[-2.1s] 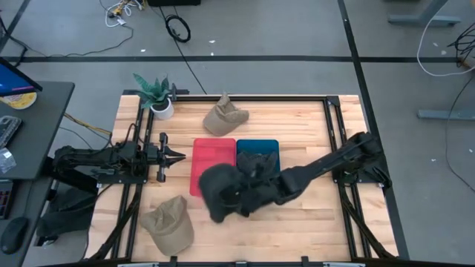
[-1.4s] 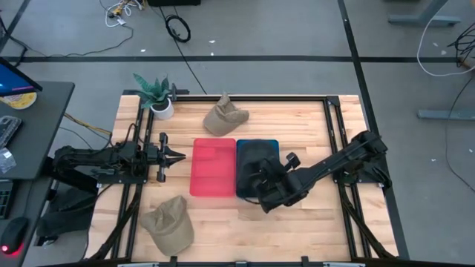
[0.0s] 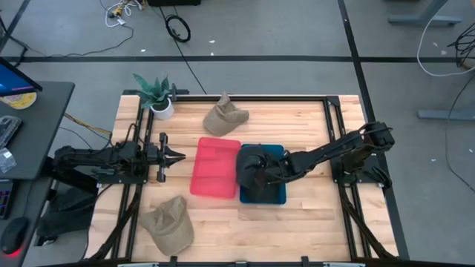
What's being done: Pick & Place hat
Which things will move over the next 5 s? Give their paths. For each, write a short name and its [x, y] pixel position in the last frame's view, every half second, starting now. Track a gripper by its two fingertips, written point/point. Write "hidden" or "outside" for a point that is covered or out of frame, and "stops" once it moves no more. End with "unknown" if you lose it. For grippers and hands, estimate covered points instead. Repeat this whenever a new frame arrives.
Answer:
dark gray cap: [257, 170] [257, 170] [258, 171] [259, 170] [267, 167] [270, 168] [272, 172] [274, 178] [276, 180] [282, 179] [286, 179]
dark gray cap: [263, 179] [263, 179] [263, 179] [264, 178] [270, 177] [273, 177] [274, 179] [276, 184] [277, 186] [280, 185] [283, 185]
blue plastic tray: [263, 174] [263, 174] [263, 174] [264, 174] [271, 171] [274, 172] [274, 174] [276, 179] [277, 182] [281, 180] [284, 179]
robot's right gripper: [263, 168]/[265, 167] [262, 167]/[267, 162] [237, 175]/[240, 166] [243, 175]/[245, 169] [254, 169]/[257, 166] [257, 171]/[259, 170] [257, 175]/[259, 173] [256, 182]/[258, 180] [258, 181]/[259, 179] [272, 173]/[272, 172] [270, 179]/[270, 179]

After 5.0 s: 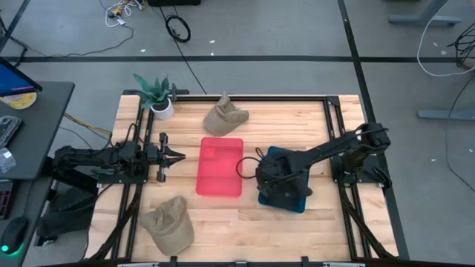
robot's right gripper: [270, 179]/[270, 179] [260, 183]/[261, 182] [258, 190]/[260, 184] [266, 180]/[269, 173] [299, 174]/[304, 169] [286, 192]/[291, 187] [290, 192]/[295, 187] [270, 173]/[274, 168] [268, 171]/[271, 167] [270, 171]/[273, 167] [274, 173]/[275, 172]

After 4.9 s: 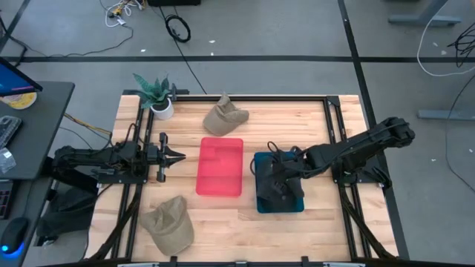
dark gray cap: [280, 179] [278, 178] [276, 176] [275, 174] [269, 168] stops
dark gray cap: [279, 186] [278, 184] [276, 182] [275, 180] [269, 174] stops
blue plastic tray: [279, 182] [278, 180] [276, 178] [275, 176] [269, 169] stops
robot's right gripper: [275, 172]/[276, 171] [275, 181]/[275, 181] [274, 183]/[274, 183] [270, 173]/[270, 173] [262, 167]/[262, 167] [259, 166]/[260, 165] [255, 163]/[256, 162] [257, 155]/[257, 154] [275, 178]/[275, 176] [295, 165]/[295, 164] [300, 163]/[300, 162]

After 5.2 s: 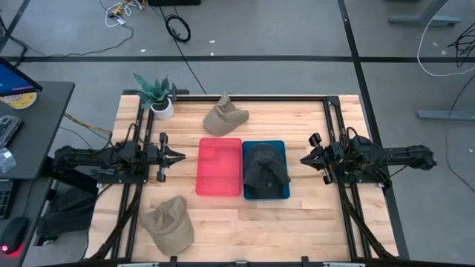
robot's left gripper: [186, 156]/[186, 158] [186, 156]/[186, 158] [184, 154]/[184, 156] [183, 155]/[183, 156] [149, 169]/[147, 170] [120, 197]/[117, 198] [165, 215]/[164, 218] [166, 232]/[165, 235] [162, 232]/[162, 234] [165, 224]/[166, 235] [168, 222]/[170, 232]

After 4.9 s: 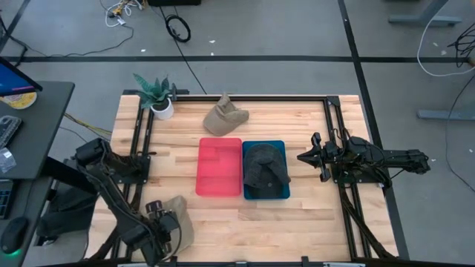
tan cap: [169, 225] [173, 227] [177, 228] [194, 209] [215, 183] [218, 172] stops
robot's left gripper: [168, 221]/[170, 232] [170, 229]/[170, 234] [172, 236]/[172, 236] [183, 215]/[183, 215] [206, 181]/[206, 181] [208, 168]/[208, 168] [213, 173]/[213, 173] [213, 169]/[213, 178] [222, 146]/[219, 156] [224, 117]/[221, 126] [223, 110]/[220, 118]

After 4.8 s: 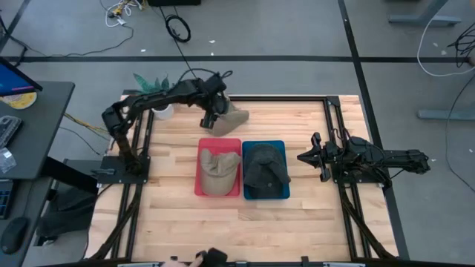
tan cap: [225, 116] [224, 116] [224, 115] [225, 122] [227, 132] [224, 149] [222, 161] [221, 168] stops
robot's left gripper: [223, 109]/[220, 118] [225, 109]/[222, 117] [220, 116]/[220, 116] [225, 105]/[225, 105] [227, 127]/[227, 127] [221, 152]/[221, 152] [220, 164]/[220, 164] [222, 177]/[222, 177] [221, 175]/[221, 176] [220, 170]/[221, 175] [221, 164]/[222, 172]

